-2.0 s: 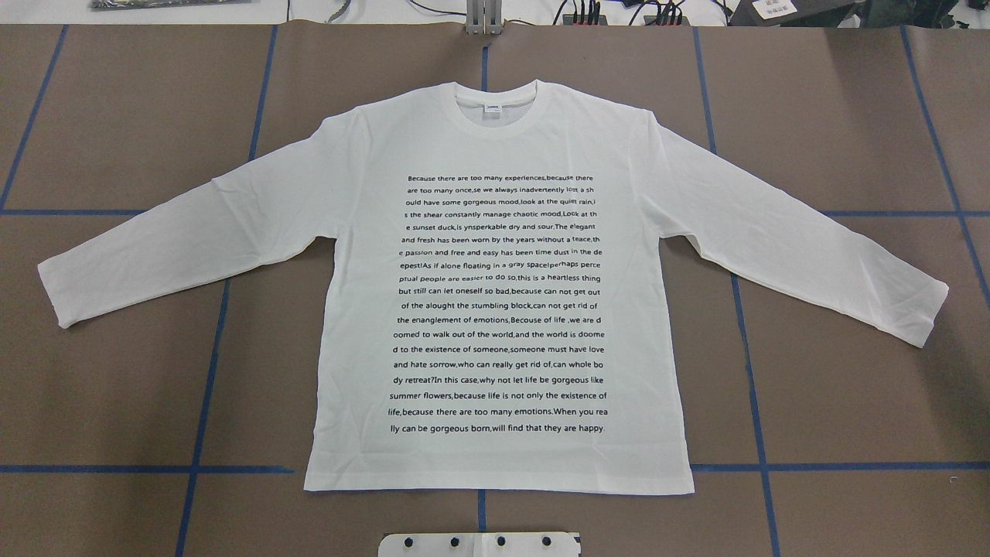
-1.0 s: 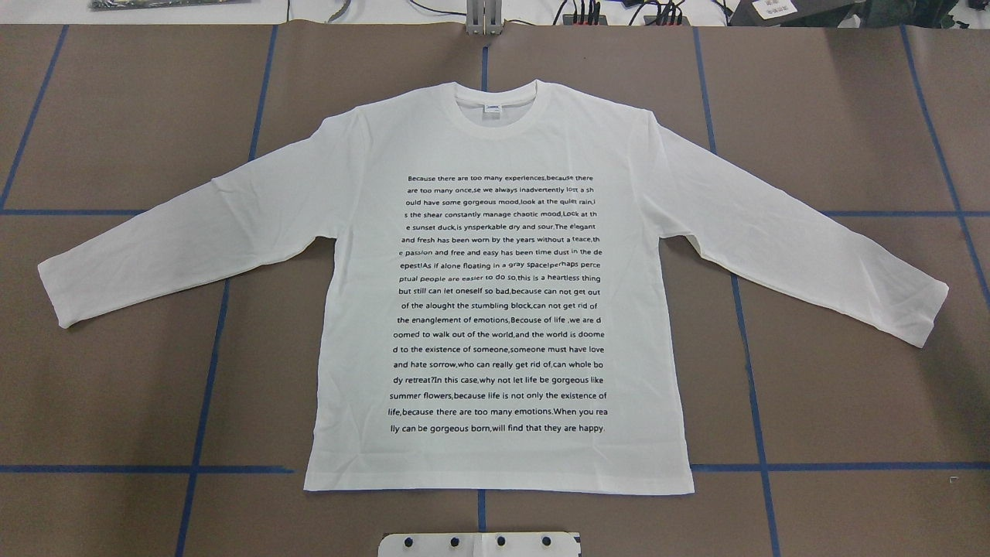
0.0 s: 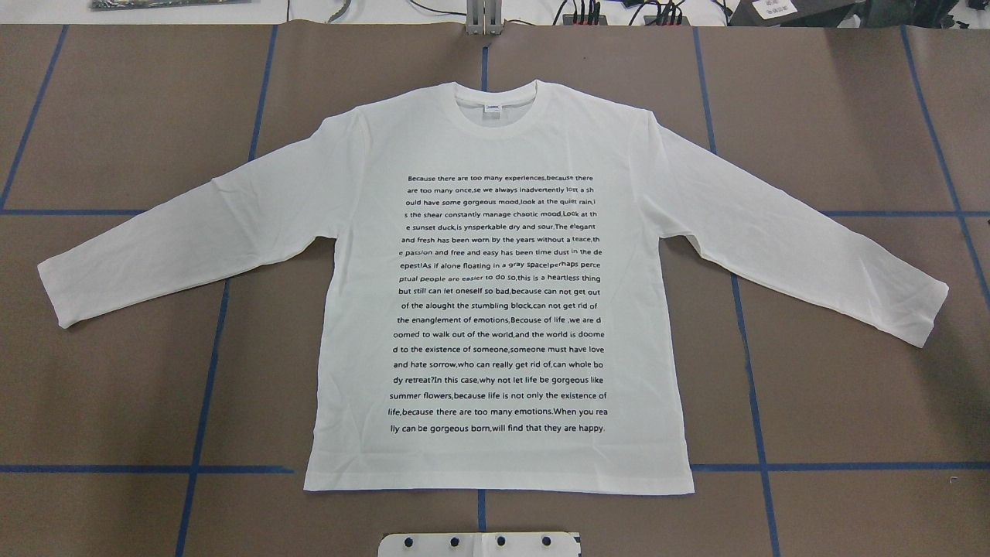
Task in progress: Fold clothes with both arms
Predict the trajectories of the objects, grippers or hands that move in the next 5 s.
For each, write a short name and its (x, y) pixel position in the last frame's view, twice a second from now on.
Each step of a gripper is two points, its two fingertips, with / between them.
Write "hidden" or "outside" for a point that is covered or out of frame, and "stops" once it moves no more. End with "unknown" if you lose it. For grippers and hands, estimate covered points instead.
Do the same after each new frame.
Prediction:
robot's right gripper: outside (960, 238)/outside (906, 255)/(957, 258) (894, 278)/(942, 295) (918, 299)/(964, 321) (907, 291)/(942, 311) (904, 290)/(939, 311) (914, 302)/(950, 323) (912, 311)/(948, 332) (910, 320)/(938, 336) (928, 336)/(929, 336)

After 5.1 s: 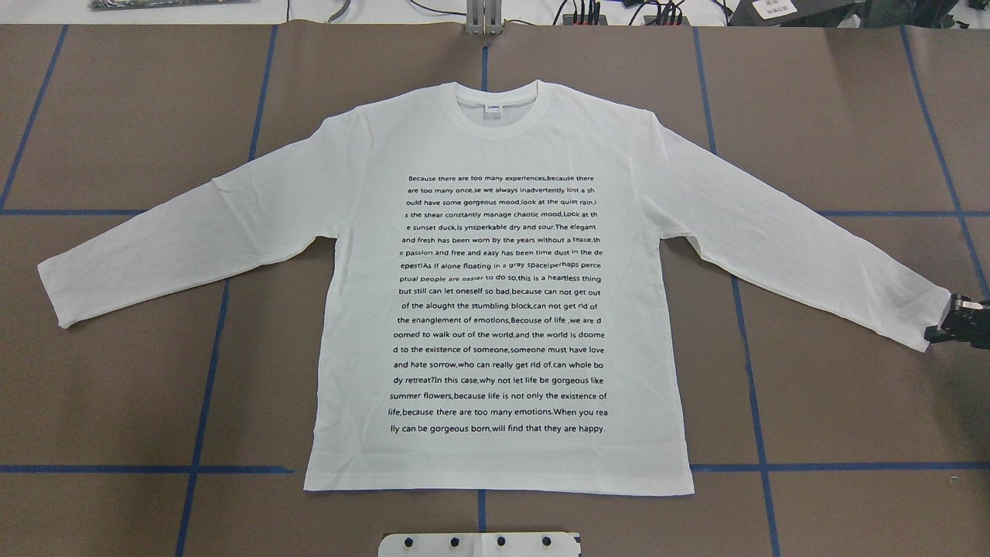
white long-sleeved shirt with black text: (500, 283) (496, 282) (484, 282) (472, 283) (466, 285) stops
robot's right gripper: (928, 335)/(928, 336) (880, 297)/(881, 298) (732, 179)/(732, 179) (546, 130)/(546, 130) (416, 153)/(417, 154) (385, 184)/(386, 184) (363, 200)/(364, 200) (353, 204)/(354, 205) (346, 200)/(355, 204) (317, 182)/(364, 206) (395, 152)/(450, 186)

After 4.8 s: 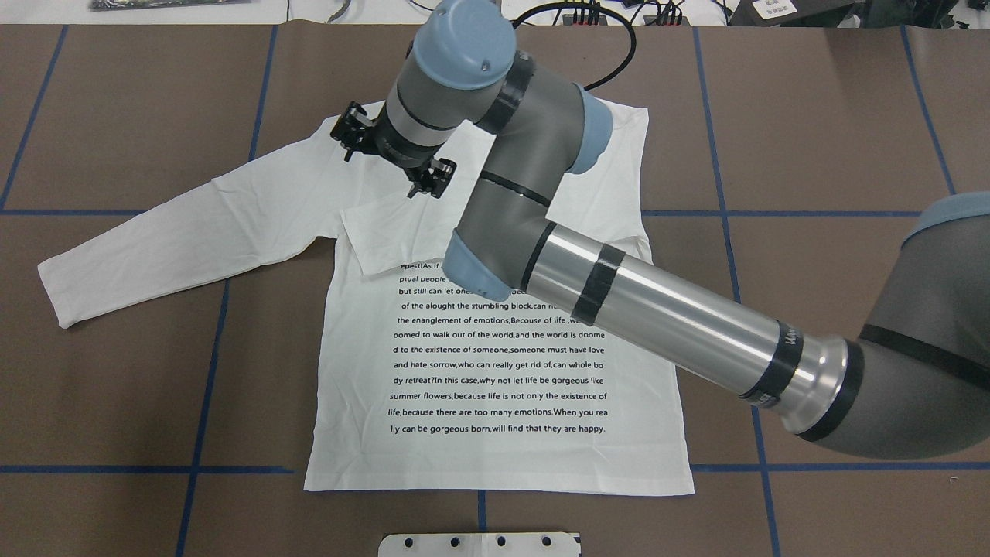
robot's left gripper: outside outside (17, 242)/(59, 240) (36, 249)/(71, 247) (24, 263)/(59, 261) (22, 268)/(57, 266) (28, 272)/(61, 270) (33, 273)/(59, 271) stops
robot's right gripper: (354, 161)/(406, 191) (508, 147)/(560, 184) (614, 151)/(664, 188) (637, 153)/(687, 190) (640, 155)/(689, 192) (642, 155)/(691, 193) stops

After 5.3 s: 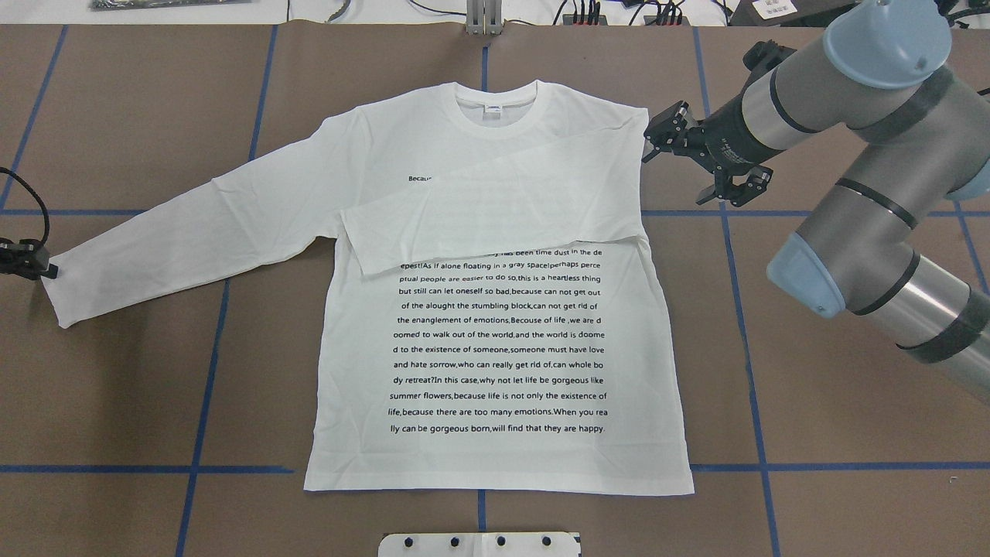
white long-sleeved shirt with black text: (463, 288) (463, 288) (464, 288) (475, 289) (488, 292) (498, 296) stops
robot's left gripper: (37, 274)/(55, 273) (43, 275)/(49, 275) (66, 264)/(66, 264) (186, 229)/(186, 228) (386, 216)/(386, 216) (541, 185)/(541, 185) (609, 226)/(610, 225) (626, 238)/(626, 238) (638, 229)/(638, 229) (647, 222)/(647, 221) (647, 216)/(654, 209)
robot's right gripper: (647, 160)/(696, 198) (651, 162)/(701, 200) (658, 165)/(708, 203) (693, 176)/(745, 210) (767, 182)/(823, 208) (793, 186)/(849, 212) (820, 191)/(877, 214) (826, 190)/(883, 213) stops

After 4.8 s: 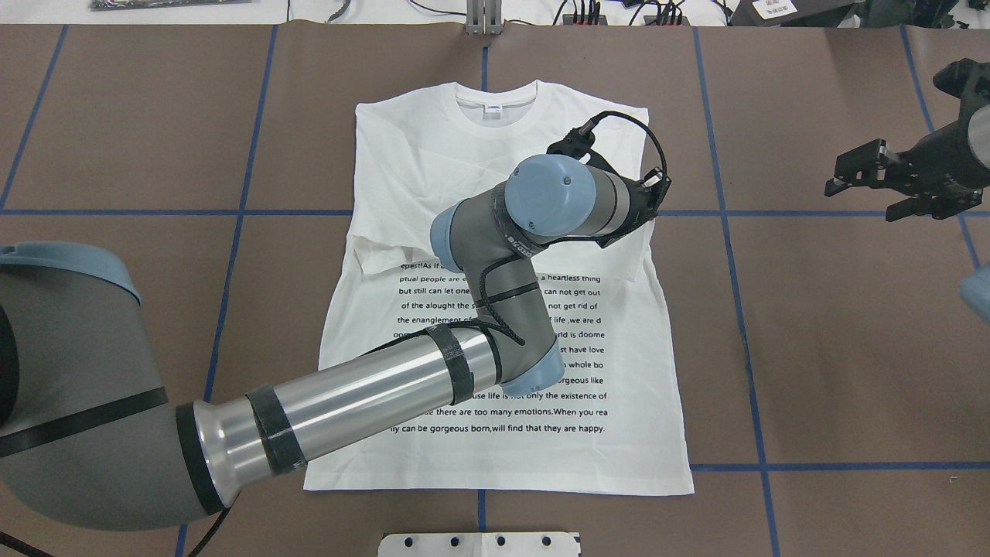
robot's left gripper: (650, 215)/(650, 214) (644, 222)/(669, 199) (634, 242)/(663, 215) (545, 277)/(575, 256) (518, 283)/(549, 263) (518, 280)/(549, 260) (516, 279)/(547, 259) (511, 278)/(542, 258) (509, 277)/(540, 257) (506, 276)/(538, 256) (452, 342)/(484, 323)
robot's right gripper: (828, 191)/(885, 214) (828, 191)/(885, 214) (797, 206)/(854, 232) (698, 282)/(751, 320) (665, 367)/(713, 414) (674, 424)/(720, 470) (668, 456)/(711, 498) (668, 468)/(708, 504) (671, 478)/(701, 506) (683, 497)/(684, 498) (679, 496)/(680, 497)

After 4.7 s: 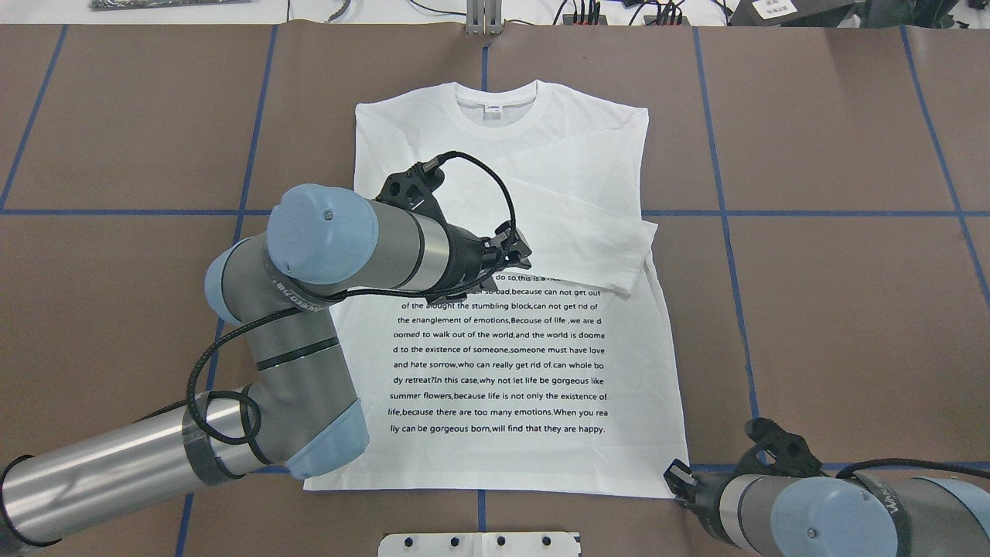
white long-sleeved shirt with black text: (500, 297) (500, 297) (500, 297) (500, 297) (500, 297) (500, 297) (500, 297) (500, 297) (500, 297) (500, 307) (493, 337)
robot's left gripper: (493, 287)/(524, 267) (405, 386)/(438, 369) (319, 455)/(352, 438) (304, 491)/(336, 471) (301, 513)/(333, 493) (303, 506)/(332, 487) (302, 490)/(330, 472) (306, 484)/(325, 472) (324, 479)/(325, 478) (328, 493)/(329, 492) (309, 549)/(311, 548)
robot's right gripper: (681, 497)/(682, 497) (678, 495)/(679, 496) (679, 487)/(680, 488) (680, 486)/(681, 487) (681, 485)/(682, 486) (682, 484)/(682, 485) (682, 485)/(683, 486) (682, 485)/(683, 486) (682, 485)/(683, 486) (690, 503)/(691, 504) (689, 516)/(690, 517)

